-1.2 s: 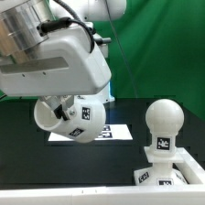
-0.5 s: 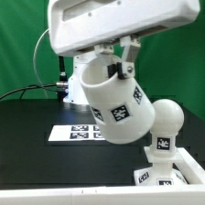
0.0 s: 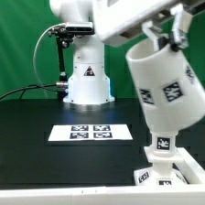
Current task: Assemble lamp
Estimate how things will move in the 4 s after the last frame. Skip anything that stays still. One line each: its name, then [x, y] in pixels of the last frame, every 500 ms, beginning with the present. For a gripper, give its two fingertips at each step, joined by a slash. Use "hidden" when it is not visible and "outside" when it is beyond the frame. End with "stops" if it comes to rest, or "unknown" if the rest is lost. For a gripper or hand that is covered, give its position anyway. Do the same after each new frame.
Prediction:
white lamp shade: [169, 86] [166, 79] [166, 71] [166, 78] [167, 88] [164, 111] [162, 123] [161, 128] [161, 132]
gripper: [173, 52]/[176, 50] [172, 48]/[176, 47] [173, 39]/[176, 38] [163, 37]/[166, 36] [178, 63]/[182, 63] [175, 88]/[179, 88] [175, 93]/[179, 92] [156, 95]/[199, 90] [141, 71]/[190, 64]

